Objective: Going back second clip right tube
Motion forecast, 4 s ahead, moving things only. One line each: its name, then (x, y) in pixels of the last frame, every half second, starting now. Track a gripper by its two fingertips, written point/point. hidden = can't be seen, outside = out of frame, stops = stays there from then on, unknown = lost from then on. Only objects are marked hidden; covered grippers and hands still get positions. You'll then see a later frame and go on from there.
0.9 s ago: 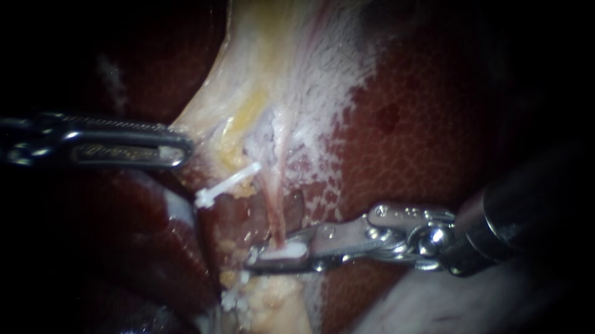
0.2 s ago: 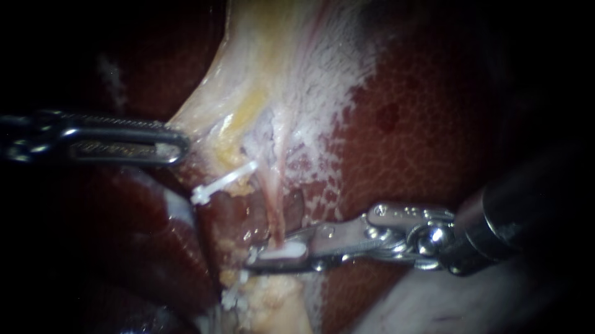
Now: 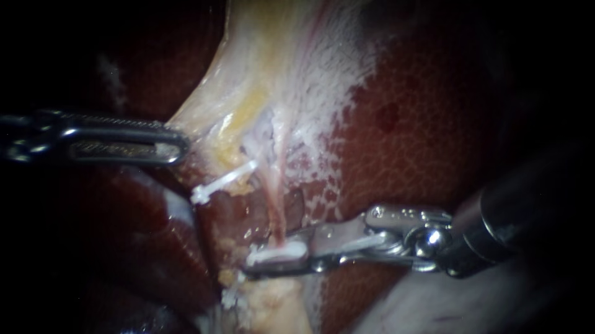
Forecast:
white surgical clip: (277, 252) (278, 247) (279, 244) (280, 244) (281, 244) (283, 243) (285, 242) (288, 243) (290, 244)
pale yellow gallbladder: (249, 94) (249, 94) (248, 94) (247, 94) (246, 93) (247, 92) (249, 91) (258, 91) (264, 91)
white surgical clip: (222, 183) (222, 182) (222, 182) (221, 181) (219, 180) (220, 178) (226, 178) (249, 186) (263, 190)
left gripper: (188, 148)/(183, 135) (187, 148)/(182, 135) (186, 148)/(181, 135) (184, 148)/(179, 135) (183, 147)/(178, 134) (186, 145)/(182, 132) (193, 146)/(190, 133) (217, 161)/(215, 148) (231, 170)/(231, 158)
right gripper: (250, 247)/(244, 272) (252, 232)/(249, 277) (253, 223)/(253, 281) (274, 220)/(279, 281) (315, 210)/(321, 272) (334, 194)/(339, 259) (350, 182)/(354, 248) stops

